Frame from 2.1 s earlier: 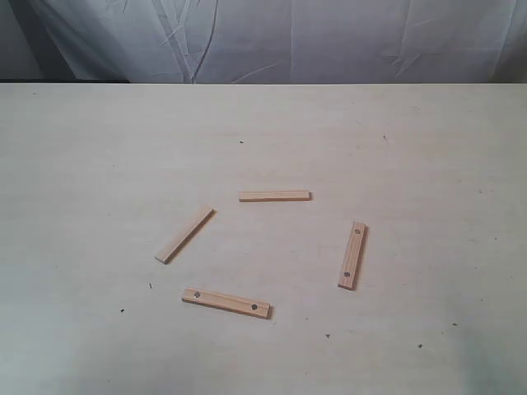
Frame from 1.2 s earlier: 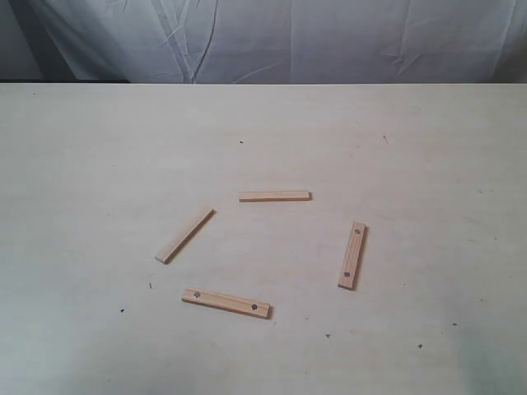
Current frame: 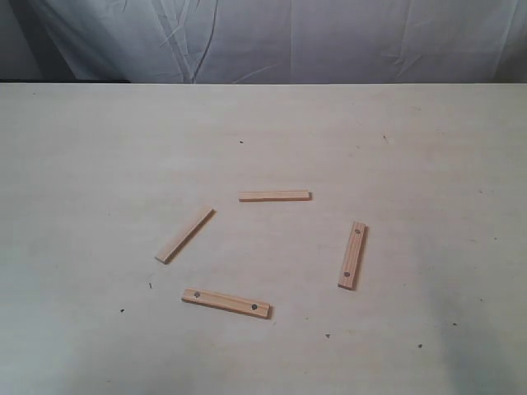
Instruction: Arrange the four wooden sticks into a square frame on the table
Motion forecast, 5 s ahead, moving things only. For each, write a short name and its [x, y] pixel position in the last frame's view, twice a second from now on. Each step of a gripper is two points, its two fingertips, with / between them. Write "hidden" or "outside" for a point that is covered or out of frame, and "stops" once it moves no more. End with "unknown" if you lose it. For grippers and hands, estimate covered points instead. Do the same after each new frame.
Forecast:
wooden stick with two dots: [352, 255] [352, 255] [352, 255] [352, 255] [352, 255] [354, 253] [343, 219] [320, 202] [305, 211] stops
robot's right gripper: outside outside [402, 197]/[402, 197] [341, 239]/[375, 247] [334, 250]/[374, 262] [348, 258]/[365, 263] [338, 218]/[355, 218] [305, 202]/[320, 202] [298, 215]/[312, 215] [296, 210]/[314, 210] [338, 181]/[342, 180]

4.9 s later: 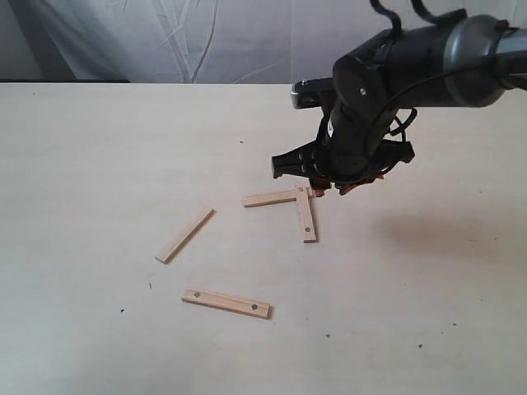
plain wooden stick: [184, 235] [184, 235] [184, 235] [184, 235] [184, 235] [184, 235] [184, 235] [198, 205] [237, 210] [252, 213] [252, 215]
robot's left gripper: outside outside outside [74, 174]/[75, 174] [172, 213]/[181, 217] [174, 226]/[199, 238] [179, 232]/[195, 240] [194, 209]/[209, 211] [251, 206]/[266, 202] [251, 224]/[264, 219] [250, 222]/[263, 217]
robot's right gripper: [313, 194]/[342, 190] [420, 188]/[421, 188] [433, 199]/[433, 199] [428, 165]/[429, 165] [427, 162]/[427, 162] [426, 160]/[427, 160] [425, 159]/[426, 159] [425, 157]/[425, 157] [423, 156]/[424, 156] [421, 155]/[422, 156] [416, 155]/[427, 156]

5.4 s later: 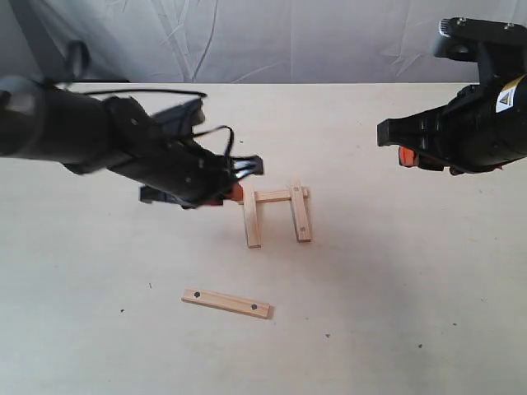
wooden stick with two dots: [226, 303] [226, 303] [226, 303] [226, 303] [230, 289] [246, 263] [270, 236] [279, 225] stops
robot's left gripper: [230, 204]/[250, 199] [100, 152]/[100, 152] [80, 124]/[81, 124] [83, 121]/[83, 121] [83, 118]/[83, 118] [85, 118]/[85, 118] [88, 114]/[89, 114] [89, 112]/[89, 112] [89, 111]/[90, 111] [141, 128]/[142, 128] [51, 46]/[51, 46]
robot's right gripper: [400, 157]/[429, 158] [267, 225]/[290, 214] [209, 312]/[224, 287] [211, 318]/[225, 285] [218, 315]/[225, 298] [263, 227]/[264, 210] [276, 229]/[274, 214] [274, 236]/[272, 221] [264, 241]/[265, 204] [358, 139]/[359, 138] [491, 70]/[493, 70]

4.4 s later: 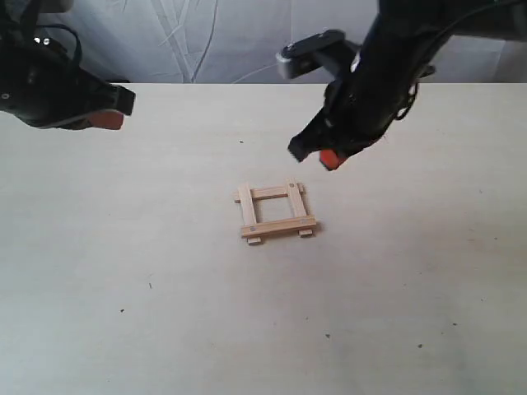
robot's left gripper: [121, 122]/[121, 122] [78, 56]/[78, 56] outside outside outside outside outside outside outside outside outside
robot's right gripper: [324, 165]/[326, 164] [465, 80]/[467, 80] outside outside outside outside outside outside stops

